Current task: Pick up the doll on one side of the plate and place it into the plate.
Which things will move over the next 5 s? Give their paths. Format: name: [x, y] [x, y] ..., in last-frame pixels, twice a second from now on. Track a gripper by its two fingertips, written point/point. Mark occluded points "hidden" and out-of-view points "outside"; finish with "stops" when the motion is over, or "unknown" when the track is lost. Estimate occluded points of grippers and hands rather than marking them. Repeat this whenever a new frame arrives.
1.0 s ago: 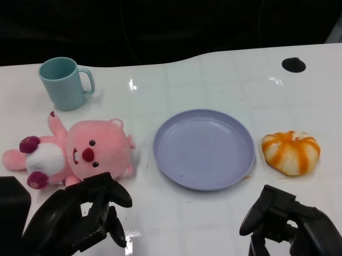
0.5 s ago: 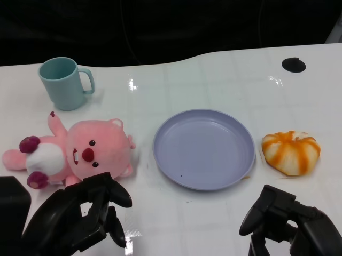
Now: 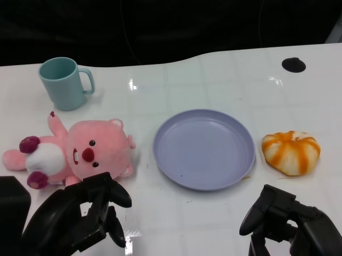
pink plush doll: [75, 154] [75, 154] [75, 154] [75, 154] [75, 154] [75, 154] [75, 154] [76, 152] [77, 152] [80, 148] [97, 129]
left gripper: [125, 246]/[130, 205] [129, 222]/[134, 181] [118, 171]/[122, 137] [94, 170]/[102, 113] [79, 173]/[89, 110] [60, 170]/[71, 111] [59, 174]/[68, 125] [63, 173]/[71, 131] [65, 170]/[70, 133] [70, 164]/[72, 131] [87, 146]/[88, 109]

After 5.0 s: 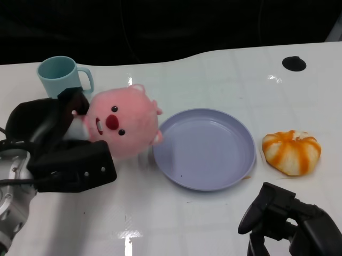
pink plush doll: [97, 129] [145, 124] [184, 130] [193, 136] [196, 142] [197, 146] stops
left gripper: [87, 146]/[88, 109] [136, 140]/[137, 104] [175, 140]/[175, 107] [184, 145]/[187, 112] [185, 150]/[193, 106] [176, 157]/[187, 105] [159, 174]/[170, 128] [142, 191]/[154, 151] [127, 225]/[139, 182] [123, 251]/[134, 205] [129, 253]/[140, 206]

